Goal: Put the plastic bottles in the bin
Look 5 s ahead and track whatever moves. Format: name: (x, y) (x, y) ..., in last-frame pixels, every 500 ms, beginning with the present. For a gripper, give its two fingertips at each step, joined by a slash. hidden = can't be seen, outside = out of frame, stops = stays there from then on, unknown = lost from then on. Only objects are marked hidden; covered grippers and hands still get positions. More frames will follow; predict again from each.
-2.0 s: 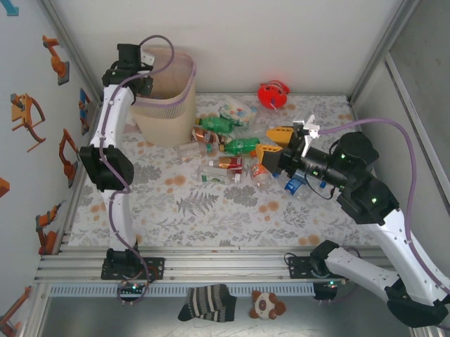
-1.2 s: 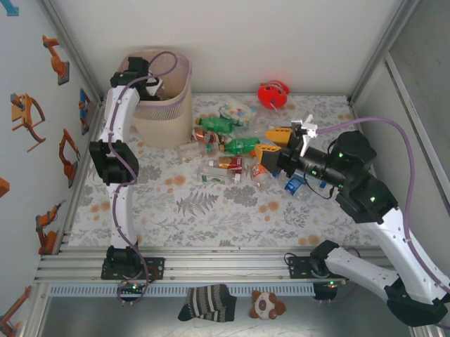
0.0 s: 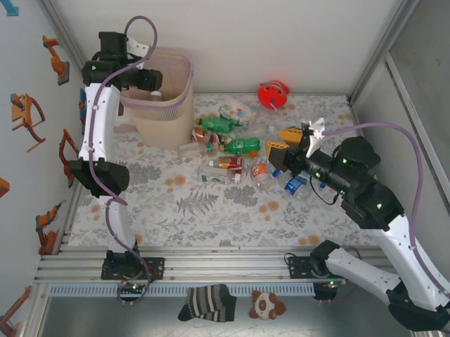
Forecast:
blue-label bottle with white cap: (283, 137) (283, 137) (283, 137) (283, 137) (283, 137) (283, 137) (283, 137) (282, 138) (286, 131) (289, 122) (278, 111)
robot's left gripper: (141, 75)/(159, 80) (146, 75)/(163, 81) (148, 104)/(165, 109) (146, 131)/(164, 138) (145, 135)/(163, 142) (144, 135)/(162, 142) (144, 135)/(163, 141) (144, 135)/(162, 141) (144, 135)/(162, 141) (148, 135)/(165, 142) (174, 124)/(188, 133)
robot's right gripper: (267, 143)/(279, 134) (279, 143)/(296, 140) (278, 154)/(294, 152) (270, 163)/(286, 162) (280, 144)/(297, 149) (294, 127)/(306, 141) (290, 124)/(298, 142) (289, 126)/(295, 142) (290, 128)/(295, 141) (296, 108)/(303, 120) (271, 101)/(282, 103)

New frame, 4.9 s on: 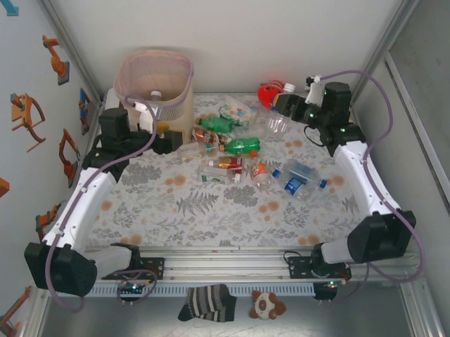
blue-label bottle with white cap: (281, 110) (259, 114) (241, 123) (233, 126) (231, 126) (230, 124) (211, 106) (171, 79) (151, 69) (155, 74) (161, 86)
robot's left gripper: (169, 126)/(183, 134) (200, 119)/(210, 135) (221, 121)/(227, 144) (237, 130)/(239, 149) (237, 133)/(239, 148) (236, 134)/(238, 148) (217, 111)/(225, 123) (169, 85)/(181, 91) (146, 72)/(159, 75) (149, 74)/(161, 77) (156, 99)/(167, 101)
robot's right gripper: (275, 100)/(285, 104) (252, 110)/(260, 103) (232, 121)/(238, 109) (226, 125)/(230, 112) (226, 125)/(231, 112) (230, 129)/(242, 109) (243, 132)/(258, 112) (247, 137)/(263, 119) (249, 138)/(265, 120) (252, 138)/(268, 120) (253, 139)/(269, 122)

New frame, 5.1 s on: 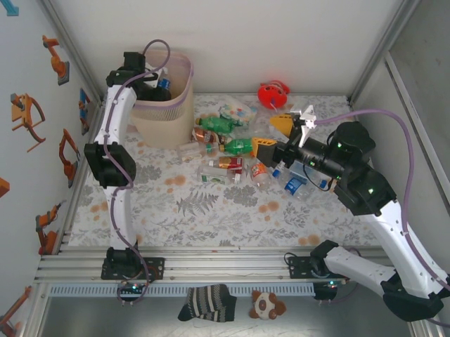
blue-label bottle with white cap: (162, 88) (165, 92) (168, 93) hidden (166, 98) stops
robot's left gripper: (156, 100)/(167, 102) (160, 105)/(171, 107) (158, 103)/(173, 106) (153, 89)/(170, 91) (162, 95)/(170, 96) (163, 97)/(170, 97) (156, 76)/(164, 77) (161, 103)/(170, 103) (178, 132)/(186, 132) (177, 135)/(185, 135) (179, 136)/(188, 136)
robot's right gripper: (253, 139)/(269, 122) (253, 139)/(269, 122) (253, 139)/(269, 122) (253, 139)/(269, 122) (254, 140)/(270, 122) (257, 137)/(275, 124) (267, 146)/(289, 142) (274, 163)/(292, 159) (275, 174)/(292, 169) (278, 180)/(290, 175) (278, 186)/(291, 180)

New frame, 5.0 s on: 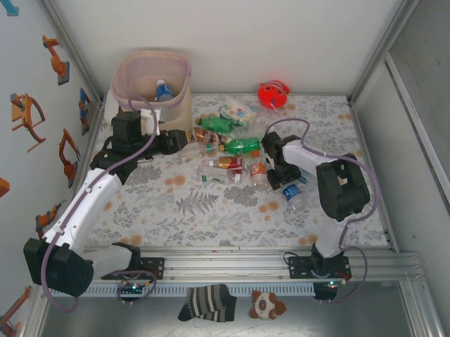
dark-blue-label bottle with blue cap: (291, 192) (290, 192) (289, 183) (275, 173) (258, 162) (240, 151) (237, 154) (233, 156) (232, 157) (233, 158) (229, 148)
robot's left gripper: (179, 136)/(188, 136) (182, 137)/(190, 137) (187, 136)/(196, 138) (203, 131)/(212, 137) (220, 133)/(227, 149) (223, 138)/(226, 167) (231, 144)/(228, 174) (235, 152)/(231, 177) (236, 156)/(232, 178) (236, 158)/(233, 176) (235, 156)/(233, 173)
robot's right gripper: (278, 186)/(291, 180) (278, 188)/(290, 182) (278, 176)/(289, 172) (259, 149)/(271, 145) (245, 130)/(254, 122) (233, 142)/(238, 128) (227, 157)/(229, 139) (224, 156)/(227, 138) (225, 159)/(227, 141) (225, 159)/(228, 141) (239, 158)/(247, 131)

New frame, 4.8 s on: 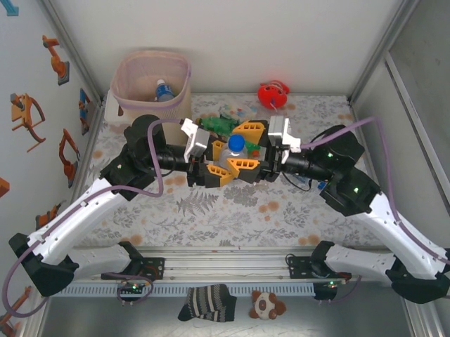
dark-blue-label bottle with blue cap: (233, 159) (223, 133) (187, 97) (160, 71) (163, 72) (172, 87) (173, 95) (172, 98) stops
robot's left gripper: (236, 159)/(233, 176) (227, 139)/(229, 155) (183, 91)/(194, 99) (155, 72)/(166, 75) (163, 75)/(171, 75) (174, 96)/(181, 94) (172, 101)/(182, 98) (164, 94)/(177, 92) (172, 89)/(177, 87) (175, 99)/(179, 97) (174, 97)/(178, 95)
robot's right gripper: (229, 159)/(234, 134) (245, 156)/(254, 130) (238, 154)/(249, 131) (235, 155)/(247, 136) (235, 157)/(247, 138) (236, 156)/(248, 137) (234, 156)/(246, 138) (239, 155)/(251, 136) (238, 155)/(251, 136) (248, 143)/(266, 131) (279, 133)/(298, 130)

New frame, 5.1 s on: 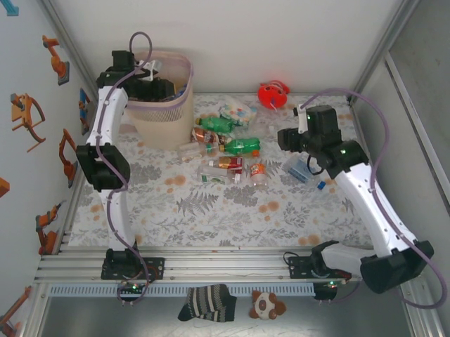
pale-blue-label bottle with blue cap: (303, 173) (303, 173) (304, 173) (303, 173) (301, 178) (300, 176) (288, 157) (276, 145) (263, 141) (251, 137) (249, 134)
robot's left gripper: (173, 94)/(177, 93) (166, 89)/(172, 88) (162, 97)/(167, 96) (157, 95)/(164, 94) (156, 97)/(162, 96) (158, 98)/(164, 97) (177, 96)/(184, 100) (200, 99)/(206, 113) (231, 110)/(232, 131) (251, 121)/(247, 141) (253, 129)/(248, 144)
robot's right gripper: (283, 135)/(302, 132) (286, 153)/(305, 147) (284, 166)/(303, 158) (285, 169)/(302, 161) (286, 170)/(299, 164) (286, 166)/(298, 161) (280, 143)/(292, 141) (264, 121)/(275, 117) (253, 117)/(261, 109) (246, 122)/(252, 113) (246, 119)/(252, 109)

